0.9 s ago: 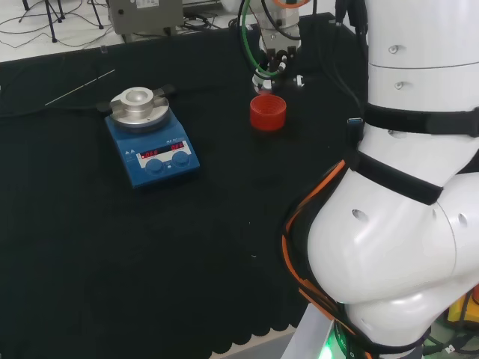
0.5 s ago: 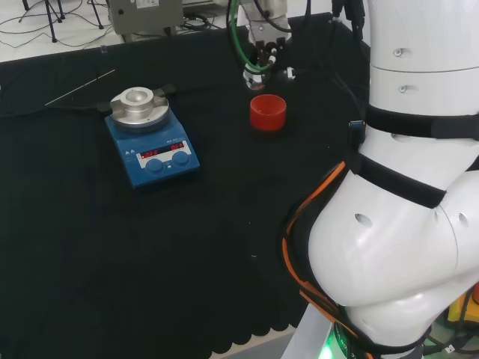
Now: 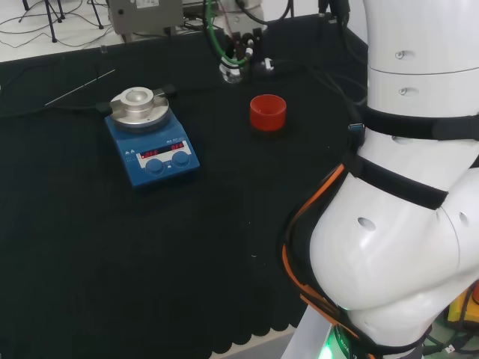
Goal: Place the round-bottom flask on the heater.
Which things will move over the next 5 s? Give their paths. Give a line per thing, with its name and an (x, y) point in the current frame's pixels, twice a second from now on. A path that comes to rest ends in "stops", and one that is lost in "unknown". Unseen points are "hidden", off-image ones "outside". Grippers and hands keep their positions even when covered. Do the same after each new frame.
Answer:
round-bottom glass flask: (231, 72) (194, 67) (153, 73) (132, 78) (131, 81) (129, 78) (134, 85) (140, 86) (139, 87) stops
robot's hand: (227, 63) (188, 55) (142, 59) (121, 68) (130, 69) (120, 66) (125, 72) (132, 72) (132, 73) stops

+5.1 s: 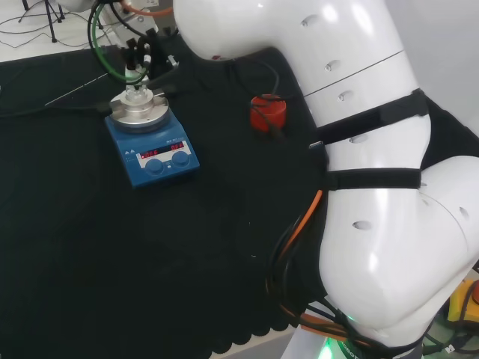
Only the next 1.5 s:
robot's hand: (130, 78) (119, 82) (112, 78) (114, 70)

